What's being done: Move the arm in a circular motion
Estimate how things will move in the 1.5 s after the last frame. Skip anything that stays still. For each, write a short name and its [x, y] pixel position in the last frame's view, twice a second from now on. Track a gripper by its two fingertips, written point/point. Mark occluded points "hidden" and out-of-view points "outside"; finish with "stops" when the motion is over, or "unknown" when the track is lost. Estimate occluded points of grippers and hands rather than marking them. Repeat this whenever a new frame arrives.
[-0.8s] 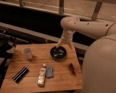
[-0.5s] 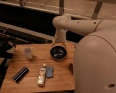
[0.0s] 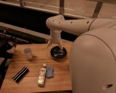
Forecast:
robot gripper: [47, 48]/[62, 50] [44, 50]/[60, 52] [48, 53]/[63, 55] [51, 52]/[66, 55]

